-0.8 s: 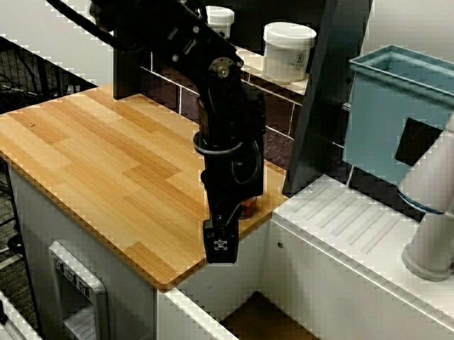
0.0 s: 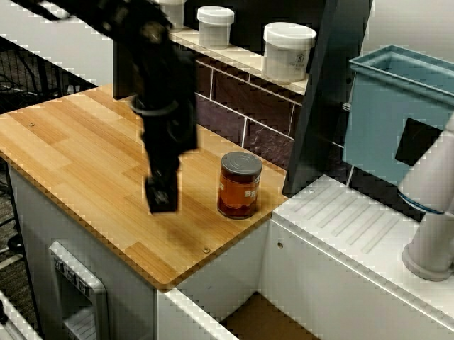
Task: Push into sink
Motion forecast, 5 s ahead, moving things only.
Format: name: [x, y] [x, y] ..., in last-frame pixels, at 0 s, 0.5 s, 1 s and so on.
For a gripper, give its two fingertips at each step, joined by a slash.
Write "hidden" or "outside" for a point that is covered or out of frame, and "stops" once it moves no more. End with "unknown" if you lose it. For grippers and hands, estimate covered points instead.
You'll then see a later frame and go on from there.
orange-labelled tin can: [240, 185] [240, 185] [240, 185] [240, 185] [240, 185] [240, 185] [240, 185] [240, 185] [241, 186] [241, 187] [244, 204]
black robot gripper: [164, 211]/[172, 177] [117, 144]/[128, 118] [104, 110]/[122, 96] [125, 128]/[144, 112] [155, 136]/[175, 117] [177, 138]/[195, 120] [197, 149]/[216, 131] [209, 165]/[232, 149] [214, 170]/[240, 156] [209, 175]/[237, 160] [209, 185]/[239, 170]

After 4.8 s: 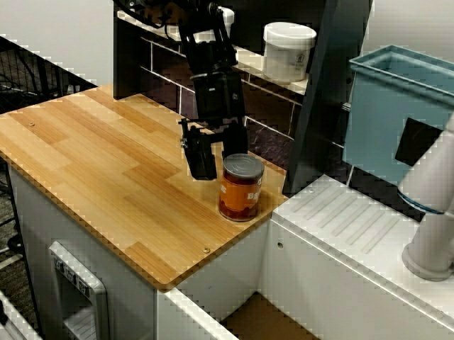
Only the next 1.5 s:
orange-labelled tin can: [241, 188] [247, 228] [254, 267] [260, 307]
black robot gripper: [206, 178]/[236, 163] [213, 194]/[243, 180] [220, 209]/[251, 197] [227, 225]/[259, 213]

